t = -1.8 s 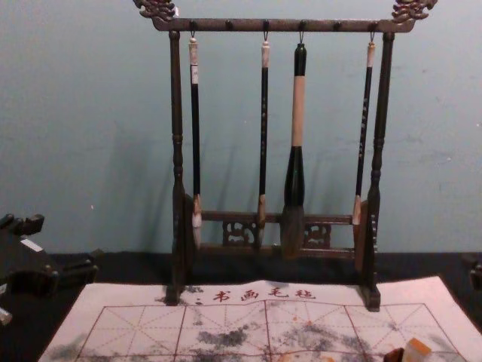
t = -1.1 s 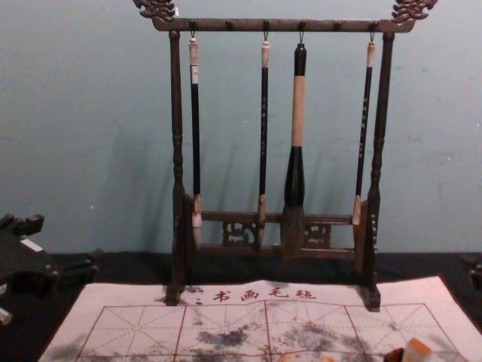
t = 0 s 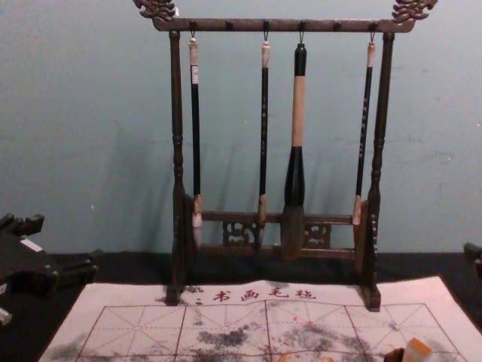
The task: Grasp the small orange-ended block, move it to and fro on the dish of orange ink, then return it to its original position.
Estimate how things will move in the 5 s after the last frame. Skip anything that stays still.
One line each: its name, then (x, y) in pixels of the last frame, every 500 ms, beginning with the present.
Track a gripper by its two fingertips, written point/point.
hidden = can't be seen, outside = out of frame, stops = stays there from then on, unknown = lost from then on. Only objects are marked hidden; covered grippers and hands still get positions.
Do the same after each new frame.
robot's right gripper: (472, 249)/outside (440, 257)/outside (397, 321)/(445, 275) outside/(438, 315) outside/(436, 323) outside/(437, 325) outside/(437, 326) outside/(432, 330) (408, 356)/(423, 340) (416, 352)/(421, 346) (416, 351)/(421, 346)

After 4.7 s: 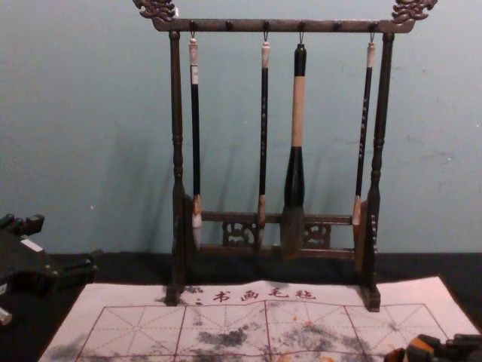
orange-ended ink block: (415, 357) (416, 356) (418, 348) (407, 301) (362, 311) (336, 348) (321, 360) (326, 360) (343, 357) (351, 359) (338, 360)
robot's right gripper: (416, 352)/(421, 346) (418, 347)/(423, 342) (420, 333)/(425, 328) (414, 280)/(419, 276) (368, 288)/(373, 283) (336, 344)/(340, 337) outside (318, 359)/(322, 352) (342, 348)/(346, 342) (352, 355)/(356, 349) outside

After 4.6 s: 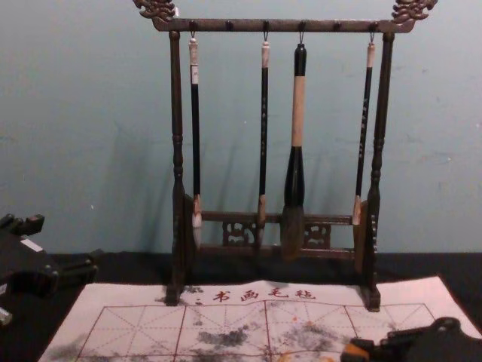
orange-ended ink block: (352, 359) (334, 360) (317, 360) (324, 357) (332, 357) (343, 359) (336, 360) (325, 359) (325, 357) (338, 355) (342, 357)
robot's right gripper: (351, 358)/(355, 351) outside outside (319, 354)/(323, 347) (341, 346)/(345, 340) (349, 353)/(354, 346) outside/(336, 359) outside/(324, 356) (322, 350)/(326, 343) (339, 346)/(343, 339) (344, 357)/(349, 350)

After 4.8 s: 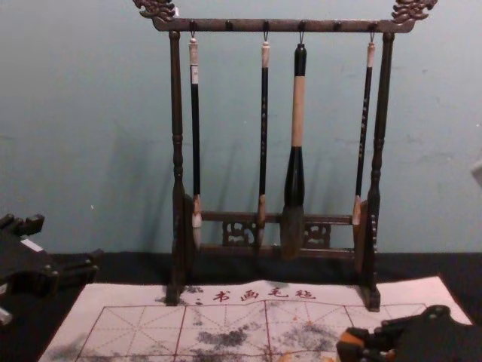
orange-ended ink block: (346, 356) (335, 358) (323, 359) (316, 360) (324, 355) (334, 354) (343, 358) (365, 341) (388, 325) (407, 319) (420, 330)
robot's right gripper: (346, 347)/(350, 341) outside outside outside/(317, 356) (323, 346)/(327, 339) (333, 345)/(338, 338) (341, 357)/(345, 350) (331, 356)/(335, 349) (364, 312)/(368, 306) (419, 292)/(424, 286) (425, 303)/(429, 298)

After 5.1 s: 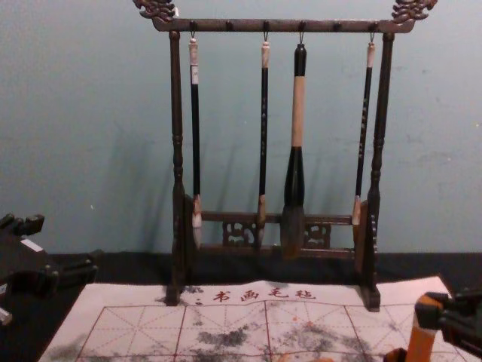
orange-ended ink block: (423, 333) (418, 341) (414, 349) (411, 355) (413, 354) (417, 350) (424, 355) stops
robot's right gripper: (424, 309)/(428, 304) (418, 330)/(423, 325) (412, 343)/(416, 338) (413, 346)/(417, 340) (413, 345)/(417, 339) (401, 353)/(420, 330) outside/(429, 320) (393, 325)/(437, 282) (455, 253)/outside (468, 324)/outside (467, 321)/outside

